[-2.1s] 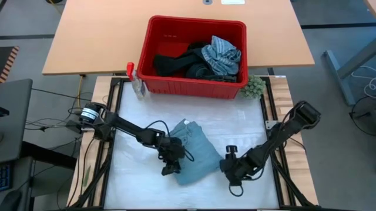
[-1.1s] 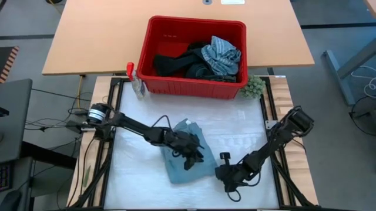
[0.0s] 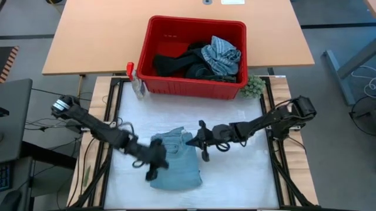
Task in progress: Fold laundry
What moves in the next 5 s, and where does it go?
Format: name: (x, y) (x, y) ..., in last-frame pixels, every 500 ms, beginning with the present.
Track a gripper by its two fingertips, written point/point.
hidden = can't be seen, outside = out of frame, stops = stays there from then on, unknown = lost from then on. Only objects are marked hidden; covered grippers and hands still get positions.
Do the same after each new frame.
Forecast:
folded light blue jeans: (175, 159) (174, 159) (173, 158) (173, 159) (172, 159) (172, 159) (173, 159) (173, 153) (174, 143) (174, 133) (175, 129)
robot's left gripper: (168, 166)/(168, 167) (158, 168)/(158, 168) (157, 168)/(157, 168) (162, 139)/(162, 139) (157, 133)/(157, 133) (164, 134)/(164, 134) (164, 138)/(164, 138) (162, 148)/(162, 148) (161, 157)/(161, 157) (161, 130)/(161, 130) (154, 126)/(154, 126)
robot's right gripper: (185, 142)/(185, 142) (181, 141)/(181, 141) (182, 135)/(183, 135) (183, 169)/(183, 169) (185, 182)/(185, 182) (177, 159)/(177, 159) (178, 155)/(178, 155) (179, 161)/(179, 161) (179, 162)/(179, 162) (180, 136)/(180, 135) (181, 118)/(181, 118)

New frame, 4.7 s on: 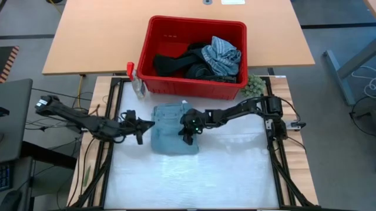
dark navy jeans: (189, 66) (189, 66) (189, 66) (190, 66) (193, 63) (201, 29) (206, 64) (209, 118) (212, 151) (212, 152) (213, 154)
crumpled blue jeans: (222, 56) (222, 56) (222, 56) (222, 57) (223, 57) (219, 63) stops
robot's left gripper: (155, 123)/(155, 123) (156, 127)/(156, 127) (160, 125)/(160, 125) (159, 118)/(159, 118) (161, 122)/(161, 122) (163, 127)/(163, 127) (164, 134)/(164, 134) (164, 137)/(164, 137) (186, 149)/(186, 153) (222, 156)/(220, 165) (215, 160)/(212, 168)
robot's right gripper: (180, 133)/(180, 133) (189, 86)/(189, 86) (203, 65)/(203, 61) (200, 76)/(199, 69) (198, 56)/(199, 56) outside (232, 44)/(232, 43) (228, 133)/(228, 132) (222, 158)/(221, 154) (245, 157)/(243, 147) (257, 186)/(255, 175)

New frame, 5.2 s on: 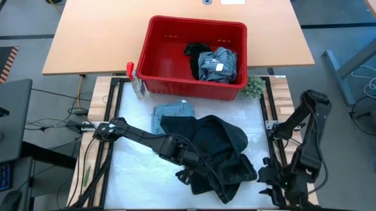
dark navy jeans: (213, 154) (213, 154) (212, 154) (211, 154) (210, 154) (210, 154) (210, 153) (210, 149) (204, 152) (200, 153) (200, 152)
robot's left gripper: (205, 160)/(201, 167) (185, 150)/(182, 158) (182, 157)/(180, 166) (196, 168)/(193, 177) (206, 180)/(201, 187) (214, 186)/(207, 189) (213, 178)/(206, 179) (210, 169)/(209, 169) (205, 152)/(205, 152) (200, 149)/(200, 149) (201, 151)/(201, 151)
robot's right gripper: (260, 194)/(258, 183) (258, 194)/(257, 183) (251, 182)/(252, 172) (246, 174)/(246, 174) (242, 183)/(242, 183) (246, 187)/(246, 186) (245, 187)/(245, 187) (241, 187)/(242, 187) (244, 175)/(244, 171) (231, 176)/(232, 172) (224, 175)/(226, 170)

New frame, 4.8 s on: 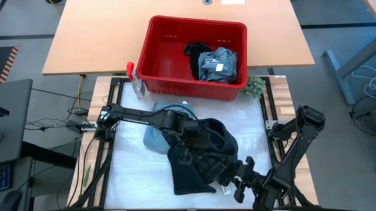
dark navy jeans: (200, 152) (200, 152) (199, 152) (198, 153) (197, 154) (195, 155) (194, 154) (191, 154) (188, 155) (187, 156) (186, 158)
robot's left gripper: (202, 151)/(202, 151) (200, 156)/(200, 156) (198, 157)/(198, 157) (197, 156)/(197, 156) (196, 156)/(196, 156) (191, 155)/(191, 155) (195, 156)/(195, 156) (189, 157)/(189, 157) (178, 152)/(178, 152) (174, 157)/(174, 159) (170, 152)/(169, 161)
robot's right gripper: (225, 176)/(226, 171) (222, 172)/(224, 166) (221, 172)/(221, 168) (221, 177)/(220, 173) (223, 183)/(221, 172) (240, 183)/(242, 175) (234, 177)/(237, 170) (224, 173)/(227, 167) (203, 171)/(206, 164) (202, 167)/(202, 167) (203, 161)/(203, 161)

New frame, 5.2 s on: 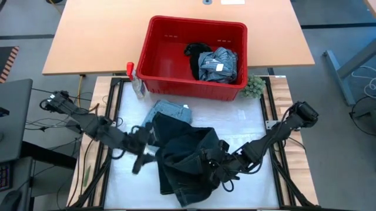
robot's left gripper: (167, 151)/(165, 161) (172, 184)/(167, 193) (173, 179)/(167, 186) (176, 181)/(174, 183) (178, 178)/(178, 178) (181, 181)/(181, 181) (185, 167)/(185, 167) (185, 163)/(185, 163) (184, 164)/(184, 164) (187, 164)/(187, 164) (192, 159)/(192, 159)
robot's right gripper: (203, 159)/(203, 158) (202, 157)/(202, 157) (202, 157)/(202, 157) (202, 157)/(202, 157) (204, 160)/(204, 159) (208, 160)/(208, 160) (212, 168)/(212, 167) (216, 169)/(218, 165) (217, 179)/(219, 170) (213, 178)/(214, 169) (210, 172)/(211, 164)

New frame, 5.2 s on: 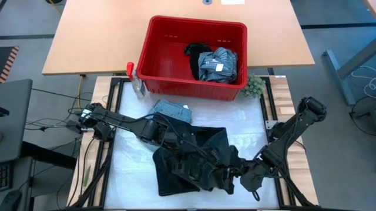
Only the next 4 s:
dark navy jeans: (191, 155) (191, 156) (191, 156) (195, 158) (199, 160) (199, 158) (199, 158) stops
robot's left gripper: (193, 154)/(193, 156) (190, 155)/(187, 165) (204, 155)/(201, 169) (215, 153)/(209, 165) (227, 142)/(219, 152) (219, 157)/(209, 161) (222, 157)/(214, 164) (222, 150)/(219, 158) (223, 153)/(222, 154)
robot's right gripper: (210, 170)/(211, 166) (215, 176)/(215, 175) (214, 181)/(214, 180) (223, 181)/(222, 181) (226, 172)/(226, 171) (230, 168)/(230, 168) (231, 159)/(231, 159) (233, 154)/(233, 154) (234, 156)/(234, 154)

